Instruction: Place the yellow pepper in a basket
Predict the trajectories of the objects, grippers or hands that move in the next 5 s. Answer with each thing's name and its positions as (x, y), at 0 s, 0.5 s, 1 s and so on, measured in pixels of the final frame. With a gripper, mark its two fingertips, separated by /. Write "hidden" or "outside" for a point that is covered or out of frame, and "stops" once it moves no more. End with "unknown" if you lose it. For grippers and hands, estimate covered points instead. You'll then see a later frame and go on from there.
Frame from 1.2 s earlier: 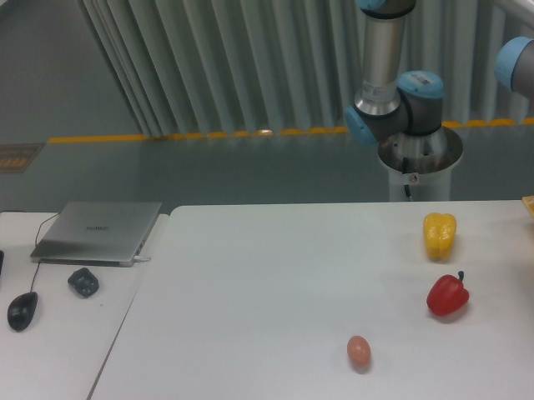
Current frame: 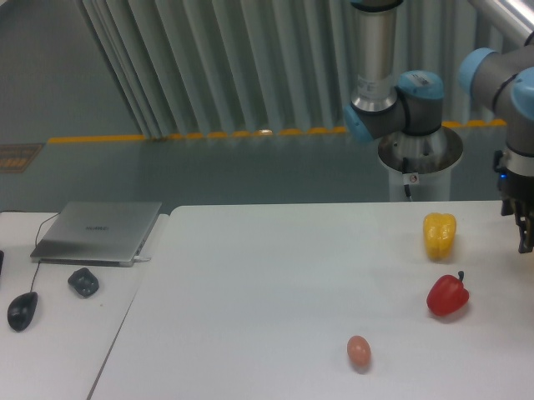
gripper: (526, 249)/(509, 215) (507, 233)/(474, 206) (473, 216)/(430, 200) (456, 206)/(414, 195) (460, 219)/(417, 210) (474, 222)/(429, 215) (475, 222)/(431, 218) (466, 231)/(423, 226) (467, 234)/(424, 230) (458, 241)/(416, 237) (443, 242)/(428, 240)

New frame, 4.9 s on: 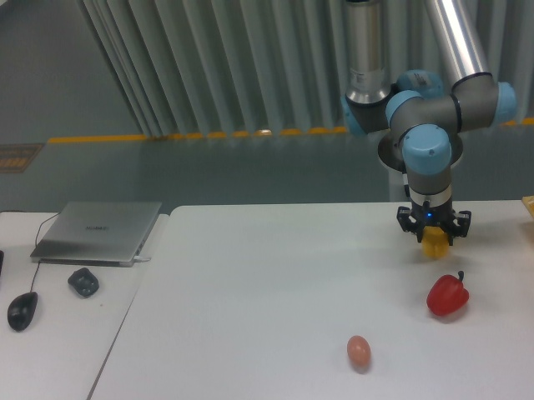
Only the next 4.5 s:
yellow bell pepper: (436, 237) (442, 229) (453, 215) hidden hidden hidden hidden hidden hidden hidden
gripper: (445, 242)/(427, 240) (443, 238)/(431, 237) (457, 220)/(443, 219) outside/(525, 203) outside outside outside outside outside outside

